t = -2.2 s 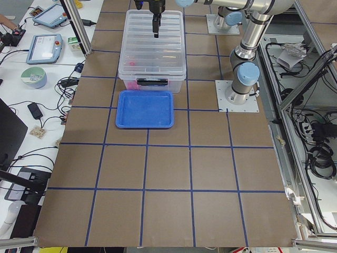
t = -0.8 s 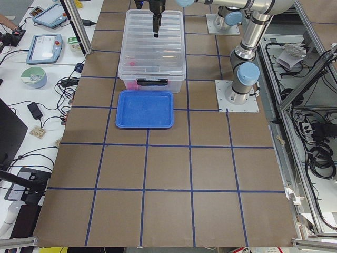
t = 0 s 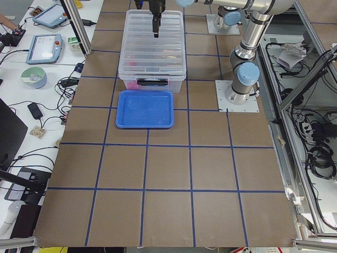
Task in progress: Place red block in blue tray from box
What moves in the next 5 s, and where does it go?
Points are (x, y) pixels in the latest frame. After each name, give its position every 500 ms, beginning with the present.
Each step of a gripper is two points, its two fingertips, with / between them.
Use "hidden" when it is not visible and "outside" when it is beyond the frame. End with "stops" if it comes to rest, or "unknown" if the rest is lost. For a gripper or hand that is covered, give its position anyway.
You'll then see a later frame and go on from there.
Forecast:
clear plastic box lid: (153, 43) (153, 37) (154, 31) (154, 25) (154, 22) stops
robot's left gripper: (156, 38)/(158, 27) (156, 38)/(158, 27) (156, 38)/(158, 27) (156, 38)/(158, 28) (156, 39)/(158, 28) (156, 39)/(158, 29) (156, 55)/(160, 45) (159, 69)/(163, 59) (161, 74)/(163, 64) (162, 77)/(164, 67) (164, 79)/(166, 69)
robot's right gripper: (154, 16)/(156, 9) (154, 14)/(155, 7) (152, 8)/outside (153, 1)/outside outside outside outside outside stops

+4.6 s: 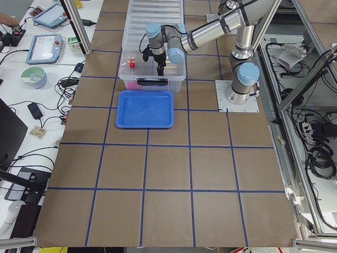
red block: hidden hidden hidden hidden hidden hidden (159, 67) (154, 63) (149, 85) (147, 103) (148, 107)
robot's left gripper: (163, 78)/(164, 67) (164, 80)/(166, 70) (165, 83)/(167, 73) (165, 85)/(166, 74) (166, 86)/(167, 77) (165, 82)/(166, 79) (160, 69)/(160, 65) (155, 64)/(155, 59) (150, 91)/(150, 86) (149, 110)/(149, 105) (150, 115)/(150, 110)

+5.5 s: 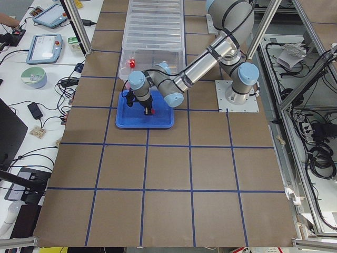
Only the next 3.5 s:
clear plastic box lid: (154, 22) (154, 27) (154, 32) (153, 39) (153, 43) stops
robot's left gripper: (151, 115)/(151, 109) (148, 112)/(149, 100) (145, 91)/(147, 78) (149, 65)/(151, 54) (153, 50)/(155, 40) (154, 45)/(156, 35) (155, 42)/(158, 32) (156, 40)/(158, 30)
robot's right gripper: outside outside (159, 6)/outside (158, 11)/(160, 4) (156, 8)/(158, 1) outside outside outside

